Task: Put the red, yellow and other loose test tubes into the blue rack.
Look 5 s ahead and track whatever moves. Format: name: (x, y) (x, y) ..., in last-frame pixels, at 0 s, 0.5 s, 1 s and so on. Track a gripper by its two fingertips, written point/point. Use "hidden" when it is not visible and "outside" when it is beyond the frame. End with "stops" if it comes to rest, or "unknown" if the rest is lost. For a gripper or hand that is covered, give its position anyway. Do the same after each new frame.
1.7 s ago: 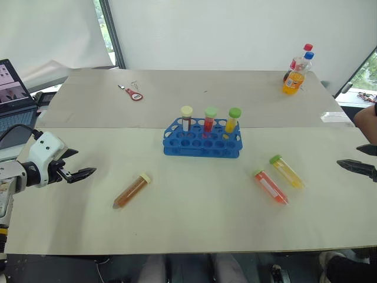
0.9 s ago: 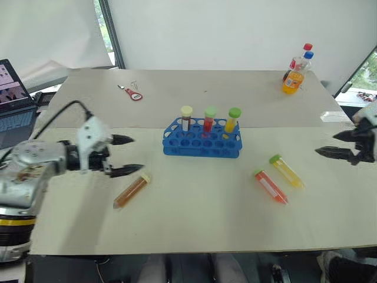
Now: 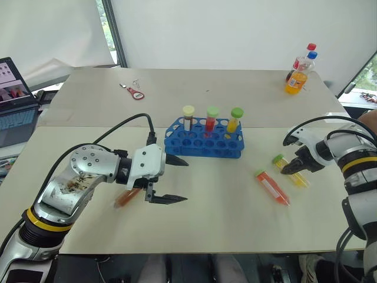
yellow test tube with green cap: (291, 171) (266, 149) (242, 128) (237, 128) (239, 129) (241, 131) (242, 137) (240, 140) stops
red test tube with green cap: (272, 187) (273, 188) (274, 189) (274, 189) (274, 189) (274, 189) (274, 189) (274, 189) (275, 189) (269, 186) (238, 148)
left gripper: (188, 199)/(189, 165) (185, 186)/(182, 155) (181, 174)/(175, 145) (183, 168)/(174, 140) (186, 164)/(176, 137) (190, 160)/(178, 133) (191, 158)/(179, 132) (187, 175)/(180, 146) (184, 194)/(181, 162) (180, 198)/(177, 167) (174, 186)/(168, 157)
right gripper: (281, 172)/(291, 165) (257, 149)/(269, 143) (233, 126)/(247, 121) (229, 125)/(243, 121) (232, 127)/(245, 124) (234, 128)/(247, 127) (240, 146)/(255, 138) (258, 170)/(273, 157) (266, 183)/(279, 172) (260, 188)/(269, 179) (229, 148)/(241, 143)

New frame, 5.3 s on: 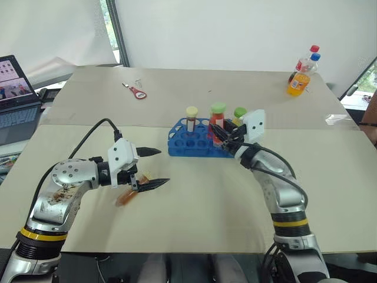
yellow test tube with green cap: (239, 140) (239, 140) (239, 140) (236, 137) (242, 139) (242, 139) (242, 139) (247, 140) stops
red test tube with green cap: (219, 126) (217, 130) (214, 134) (211, 138) (217, 139) (217, 139) (217, 139) (222, 139) stops
brown test tube with cream cap: (135, 189) (135, 189) (135, 189) (131, 191) (136, 188) (135, 187) (134, 185) (178, 129) (200, 121) (206, 125) (205, 128)
left gripper: (170, 179)/(162, 152) (174, 175)/(164, 149) (176, 169)/(166, 143) (151, 161)/(138, 139) (123, 190)/(113, 166) (142, 188)/(134, 171) (147, 186)/(142, 176) (189, 127)/(184, 117) (213, 115)/(202, 107) (218, 119)/(208, 112) (214, 127)/(202, 117)
right gripper: (210, 124)/(224, 121) (209, 128)/(223, 125) (207, 131)/(220, 129) (207, 156)/(227, 140) (217, 189)/(227, 165) (220, 192)/(230, 168) (216, 186)/(226, 161) (224, 174)/(237, 148) (232, 167)/(250, 144) (233, 172)/(253, 150) (236, 168)/(257, 148)

